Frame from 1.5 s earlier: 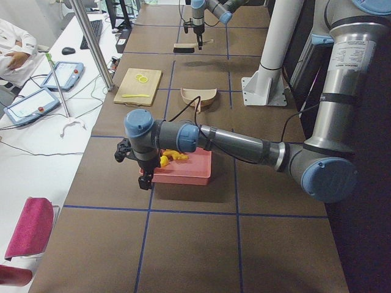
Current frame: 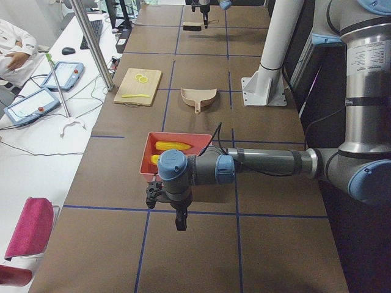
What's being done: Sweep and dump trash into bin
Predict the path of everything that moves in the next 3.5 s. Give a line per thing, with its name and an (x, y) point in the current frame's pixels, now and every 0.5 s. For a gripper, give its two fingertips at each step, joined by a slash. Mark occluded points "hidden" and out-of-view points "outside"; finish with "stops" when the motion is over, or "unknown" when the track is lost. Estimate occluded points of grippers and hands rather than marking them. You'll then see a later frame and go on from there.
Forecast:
robot's right gripper: (207, 29)/(207, 28) (207, 33)/(208, 31) (206, 32)/(206, 28) (201, 19)/(201, 14) (199, 10)/(199, 5) (201, 6)/(201, 1) stops

